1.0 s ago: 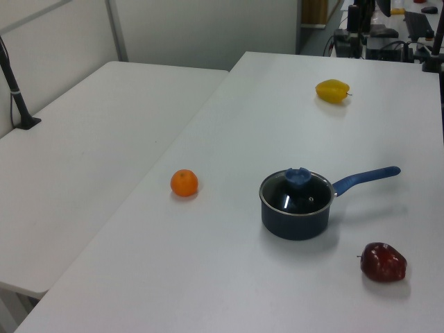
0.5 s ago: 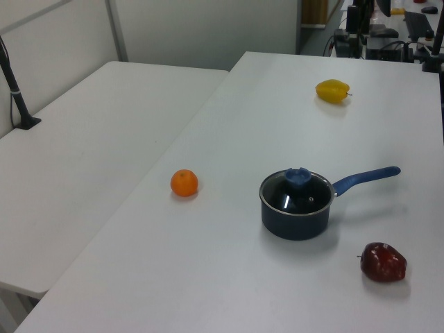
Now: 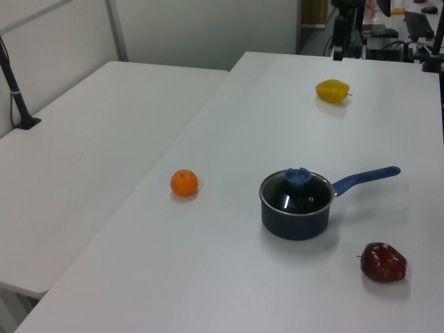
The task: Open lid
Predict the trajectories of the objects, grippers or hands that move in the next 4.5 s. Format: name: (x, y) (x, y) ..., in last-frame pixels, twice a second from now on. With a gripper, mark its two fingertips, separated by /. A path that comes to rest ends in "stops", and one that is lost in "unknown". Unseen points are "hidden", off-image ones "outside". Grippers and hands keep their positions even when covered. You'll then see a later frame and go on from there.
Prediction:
glass lid with blue knob: (297, 191) (297, 191) (297, 191) (297, 191) (297, 191) (296, 188) (297, 150) (309, 127) (315, 136) (314, 146)
black two-finger robot gripper: (338, 59)/(339, 45) (325, 115)/(320, 97) (312, 160)/(305, 138) (309, 180)/(297, 159) (307, 184)/(300, 173) (306, 181)/(299, 170) (304, 144)/(300, 135) (310, 122)/(308, 113) (314, 132)/(313, 123) (313, 141)/(318, 128)

